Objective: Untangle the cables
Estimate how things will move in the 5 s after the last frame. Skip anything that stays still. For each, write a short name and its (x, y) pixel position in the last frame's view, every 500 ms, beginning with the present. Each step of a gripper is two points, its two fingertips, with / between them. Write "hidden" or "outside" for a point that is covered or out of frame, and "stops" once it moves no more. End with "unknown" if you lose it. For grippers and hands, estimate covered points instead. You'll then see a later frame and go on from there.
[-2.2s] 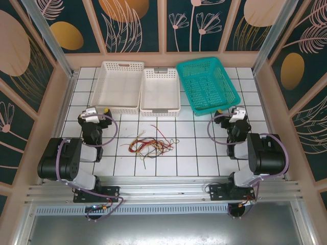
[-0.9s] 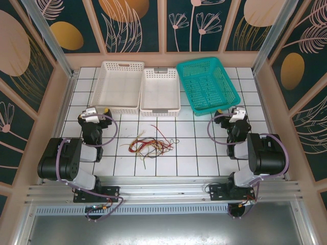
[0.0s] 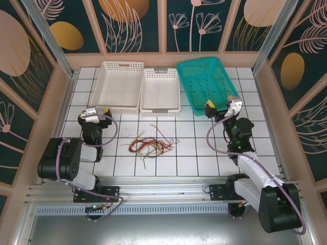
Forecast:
red cable bundle: (151, 144) (151, 144) (151, 144) (151, 144) (151, 144) (151, 144) (149, 144) (150, 141) (150, 138) (152, 133) (152, 132)
black cable: (155, 146) (155, 146) (155, 146) (155, 146) (155, 146) (155, 146) (154, 147) (152, 146) (153, 146) (154, 141) (154, 140)
yellow cable: (145, 145) (145, 145) (145, 145) (145, 145) (145, 145) (145, 145) (145, 145) (144, 142) (148, 139) (151, 135) (151, 134)
thin orange-yellow cable: (151, 148) (151, 148) (151, 148) (151, 148) (151, 148) (151, 148) (151, 148) (150, 144) (152, 143) (154, 138) (154, 137)
robot's left gripper: (86, 112)/(105, 109) (83, 102)/(102, 98) (78, 101)/(93, 91) (84, 109)/(96, 97) (103, 125)/(113, 116) (115, 130)/(125, 124) (118, 141)/(128, 136) (120, 145)/(131, 139) (122, 135)/(131, 128) (128, 130)/(133, 125) (136, 127)/(139, 125)
robot's right gripper: (210, 100)/(228, 97) (204, 89)/(215, 90) (201, 94)/(212, 96) (188, 101)/(201, 101) (164, 118)/(175, 115) (155, 139)/(164, 134) (150, 144)/(156, 140) (154, 142)/(154, 142) (158, 142)/(158, 142) (160, 136)/(161, 136) (159, 135)/(159, 134)

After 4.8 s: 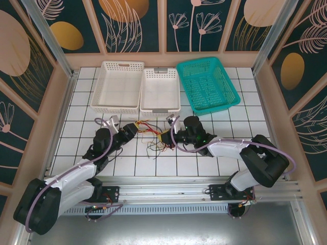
red cable bundle: (152, 132) (151, 131) (151, 132) (151, 133) (150, 130) (150, 129) (153, 128) (154, 130) (152, 122) (150, 114) (148, 109)
black cable: (154, 140) (153, 139) (155, 143) (150, 140) (148, 138) (147, 138) (151, 137) (152, 138) (151, 131) (150, 124) (150, 119)
yellow cable: (151, 134) (151, 134) (151, 136) (149, 139) (150, 138) (151, 137) (156, 137) (154, 139) (153, 131) (151, 124) (150, 119)
thin orange-yellow cable: (154, 137) (154, 137) (154, 139) (151, 142) (152, 141) (153, 142) (157, 145) (156, 160) (158, 152) (159, 144) (162, 137)
robot's left gripper: (134, 128)/(138, 125) (138, 128)/(139, 127) (139, 127)/(139, 127) (140, 127)/(140, 127) (144, 123)/(144, 123) (144, 123)/(144, 123) (149, 129)/(149, 129) (150, 129)/(150, 129) (149, 117)/(149, 117) (142, 106)/(142, 106) (140, 104)/(140, 104)
robot's right gripper: (159, 135)/(159, 135) (159, 135)/(159, 135) (159, 136)/(160, 135) (156, 124)/(162, 120) (148, 125)/(154, 121) (151, 121)/(158, 118) (166, 116)/(174, 114) (180, 105)/(189, 104) (173, 111)/(181, 109) (162, 137)/(167, 133) (159, 145)/(164, 142)

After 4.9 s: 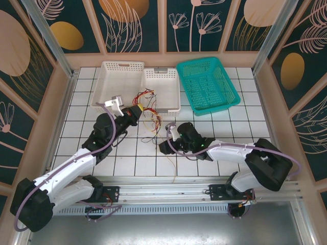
red cable bundle: (149, 108) (147, 110) (145, 112) (146, 116) (163, 130) (170, 135) (170, 135) (170, 135) (169, 135) (167, 135) (161, 133)
black cable: (150, 119) (153, 119) (157, 120) (160, 124) (162, 129) (162, 131) (162, 131) (162, 131) (163, 132) (167, 137) (169, 139)
yellow cable: (150, 118) (147, 122) (144, 126) (144, 129) (171, 137) (182, 140) (182, 140) (182, 140) (180, 140) (176, 141) (171, 141)
thin orange-yellow cable: (161, 138) (165, 132) (168, 127) (171, 125) (172, 134) (172, 138) (172, 138) (172, 138) (171, 138) (179, 140) (188, 144)
robot's left gripper: (140, 104)/(140, 104) (137, 104)/(137, 104) (130, 111)/(130, 111) (132, 118)/(132, 118) (131, 126)/(138, 124) (139, 131)/(147, 129) (153, 135)/(161, 133) (156, 134)/(164, 134) (153, 136)/(160, 136) (155, 136)/(155, 136) (149, 125)/(149, 125)
robot's right gripper: (159, 146)/(165, 143) (164, 137)/(164, 137) (188, 125)/(188, 125) (197, 120)/(197, 120) (195, 121)/(195, 121) (189, 119)/(189, 119) (188, 121)/(188, 121) (189, 120)/(189, 120) (190, 120)/(190, 120) (193, 120)/(195, 120) (184, 116)/(190, 118)

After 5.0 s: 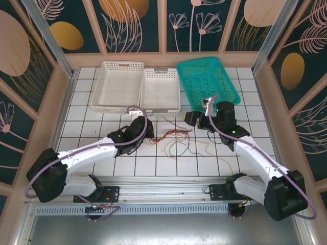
red cable bundle: (161, 133) (154, 127) (150, 126) (146, 125) (146, 125) (145, 126) (145, 126) (151, 125) (151, 127) (147, 127) (138, 133)
black cable: (169, 139) (161, 131) (159, 131) (155, 130) (154, 130) (154, 131) (154, 131) (157, 127) (152, 126) (148, 126) (140, 132)
yellow cable: (171, 141) (167, 136) (164, 135) (160, 136) (159, 135) (159, 134) (159, 134) (168, 130) (180, 118) (192, 110) (215, 112)
thin orange-yellow cable: (188, 144) (181, 140) (179, 140) (175, 138) (175, 138) (175, 138) (175, 138) (178, 136) (171, 131) (173, 131) (169, 134)
robot's left gripper: (149, 125)/(149, 125) (143, 118)/(143, 118) (142, 120)/(142, 120) (137, 121)/(137, 121) (136, 120)/(136, 120) (137, 121)/(137, 121) (139, 122)/(139, 122) (138, 122)/(138, 122) (134, 126)/(134, 126) (125, 127)/(125, 127) (111, 129)/(111, 129)
robot's right gripper: (183, 116)/(190, 118) (167, 126)/(172, 128) (163, 125)/(165, 126) (168, 123)/(168, 123) (167, 126)/(170, 127) (155, 128)/(160, 126) (148, 123)/(151, 122) (165, 110)/(165, 110) (191, 101)/(191, 101) (210, 100)/(210, 100) (237, 103)/(237, 103)

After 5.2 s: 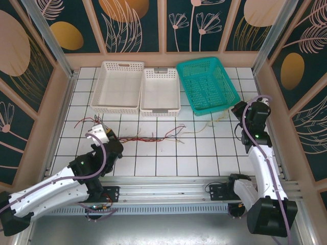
red cable bundle: (134, 135) (139, 134) (151, 134) (158, 134) stops
black cable: (137, 135) (146, 137) (157, 137) (163, 138) stops
yellow cable: (225, 113) (229, 106) (220, 99) (212, 93) (208, 95) (204, 90) (200, 85) (197, 86) stops
thin orange-yellow cable: (166, 135) (169, 135) (180, 135) (186, 135) stops
robot's left gripper: (108, 130)/(108, 130) (113, 130)/(113, 130) (126, 127)/(126, 127) (132, 127)/(132, 127) (133, 127)/(133, 127) (134, 127)/(134, 127) (134, 128)/(134, 128) (135, 128)/(135, 128) (136, 126)/(136, 126) stops
robot's right gripper: (239, 104)/(239, 104) (244, 100)/(244, 100) (235, 88)/(235, 88) (226, 74)/(226, 74) (216, 77)/(216, 77) (215, 70)/(215, 70) (210, 72)/(210, 72) (200, 76)/(208, 81) (194, 100)/(204, 103) (197, 130)/(206, 133) (199, 135)/(204, 137)

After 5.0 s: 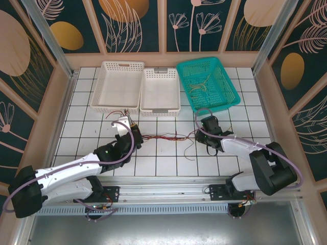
red cable bundle: (159, 134) (159, 134) (155, 131) (147, 130) (141, 130) (138, 131) (133, 127) (132, 126) (141, 132) (144, 134) (145, 134)
black cable: (165, 137) (165, 137) (164, 133) (158, 132) (152, 132) (147, 132) (143, 125) (144, 123) (152, 133) (155, 136) (155, 136)
thin orange-yellow cable: (187, 135) (188, 135) (186, 130) (186, 125) (189, 119) (193, 115) (188, 91) (189, 75) (175, 102) (169, 121) (167, 121)
robot's left gripper: (134, 125)/(134, 125) (134, 125)/(134, 125) (131, 127)/(131, 127) (120, 129)/(120, 129) (112, 130)/(112, 130) (107, 133)/(107, 133) (108, 134)/(108, 134) (110, 135)/(110, 135) (116, 134)/(116, 134) (121, 132)/(121, 132) (122, 132)/(122, 132)
robot's right gripper: (199, 135)/(204, 137) (204, 133)/(204, 133) (215, 118)/(215, 118) (238, 108)/(238, 108) (250, 103)/(250, 103) (257, 86)/(257, 86) (239, 36)/(239, 36) (238, 6)/(238, 6) (183, 63)/(183, 63) (176, 115)/(176, 115) (179, 119)/(180, 119)

